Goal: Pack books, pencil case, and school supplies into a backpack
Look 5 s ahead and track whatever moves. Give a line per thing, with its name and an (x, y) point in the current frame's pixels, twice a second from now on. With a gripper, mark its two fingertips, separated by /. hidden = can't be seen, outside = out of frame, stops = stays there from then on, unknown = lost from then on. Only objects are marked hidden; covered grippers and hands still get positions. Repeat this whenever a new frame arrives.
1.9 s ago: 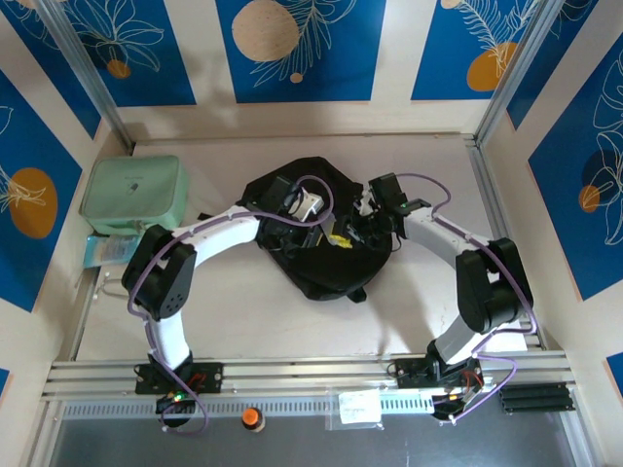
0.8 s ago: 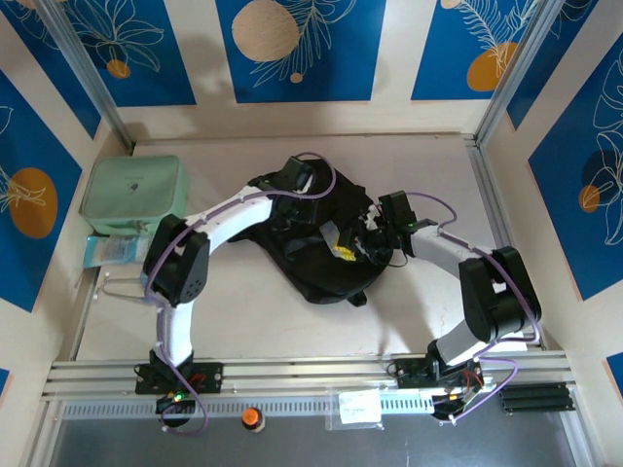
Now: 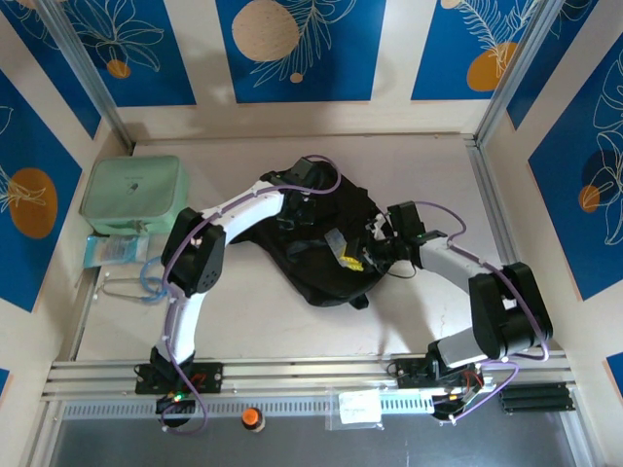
small translucent plastic case: (338, 246) (334, 240) (324, 228) (327, 227) (324, 225) (318, 223) hidden hidden hidden hidden hidden
left gripper: (312, 229)/(316, 225) (310, 228)/(313, 224) (307, 227)/(311, 223) (304, 223)/(308, 220) (303, 222)/(307, 218) (302, 220)/(305, 216) (299, 218)/(303, 211) (284, 217)/(290, 202) (247, 222)/(255, 207) (233, 224)/(241, 209) (233, 223)/(242, 209)
right gripper: (342, 259)/(345, 251) (337, 251)/(340, 244) (323, 232)/(327, 226) (335, 233)/(338, 227) (329, 233)/(333, 226) (320, 227)/(324, 221) (322, 227)/(325, 221) (313, 230)/(315, 223) (286, 253)/(281, 242) (281, 254)/(275, 245) (284, 247)/(279, 242)

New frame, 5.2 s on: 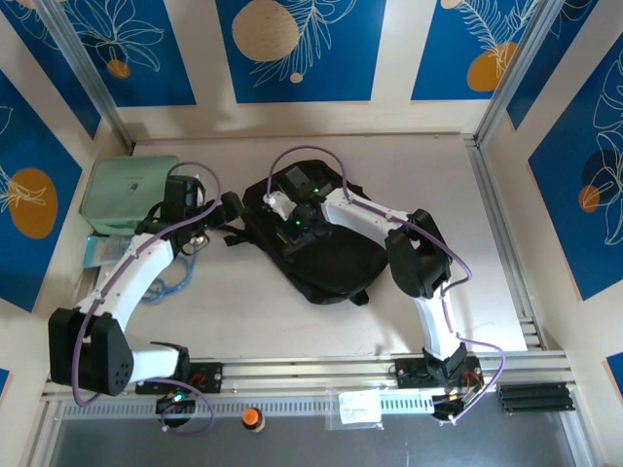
black backpack: (315, 231) (317, 231) (318, 231) (319, 229) (321, 227) (323, 225) (331, 217) (336, 212) stops
left gripper: (234, 223)/(242, 208) (251, 233)/(259, 216) (288, 245)/(285, 233) (286, 243)/(284, 238) (287, 241)/(285, 236) (287, 238)/(286, 234) (295, 213)/(295, 205) (267, 197)/(243, 190) (232, 212)/(186, 209) (215, 232)/(165, 231) (224, 230)/(175, 227)
right gripper: (285, 243)/(281, 239) (297, 239)/(293, 236) (301, 235)/(297, 233) (308, 233)/(304, 231) (321, 221)/(318, 218) (335, 209)/(333, 205) (344, 200)/(342, 194) (368, 192)/(381, 183) (389, 206)/(423, 202) (395, 228)/(446, 231) (393, 219)/(444, 220)

